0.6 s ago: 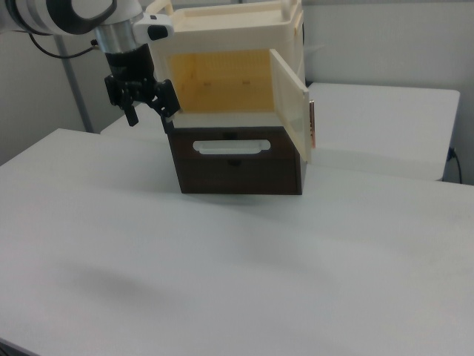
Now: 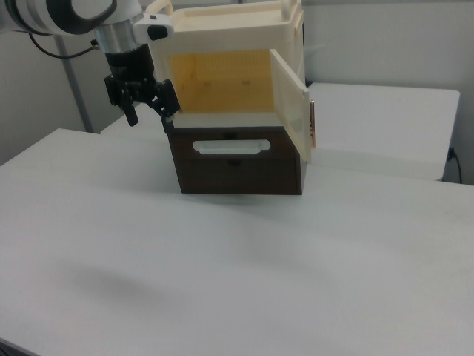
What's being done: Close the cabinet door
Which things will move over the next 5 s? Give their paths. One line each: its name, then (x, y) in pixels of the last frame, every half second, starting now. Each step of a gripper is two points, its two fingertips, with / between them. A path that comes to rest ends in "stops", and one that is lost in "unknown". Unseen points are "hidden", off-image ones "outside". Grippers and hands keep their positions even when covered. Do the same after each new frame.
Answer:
cream cabinet door with copper handle: (292, 105) (292, 105) (292, 105) (292, 105) (292, 105) (292, 105) (290, 105) (285, 105) (262, 100) (239, 96) (221, 90)
gripper: (170, 132)/(137, 125) (170, 133)/(138, 127) (180, 116)/(167, 112) (225, 68)/(225, 68) (285, 54)/(284, 53) (322, 73)/(321, 73) (317, 78)/(317, 77) (304, 86)/(303, 86) (261, 89)/(261, 88) (232, 83)/(232, 83) (225, 65)/(225, 64)

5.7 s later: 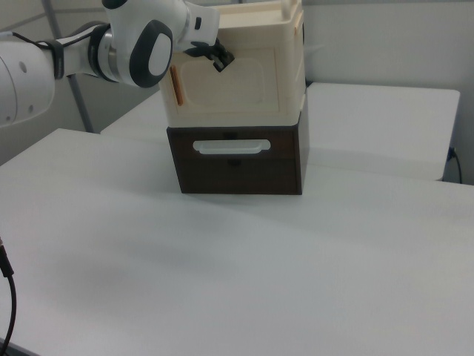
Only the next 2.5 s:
gripper: (231, 60)/(231, 59) (230, 62)/(230, 61) (204, 103)/(203, 103) (170, 127)/(155, 121) (141, 128)/(112, 118) (159, 130)/(128, 122)

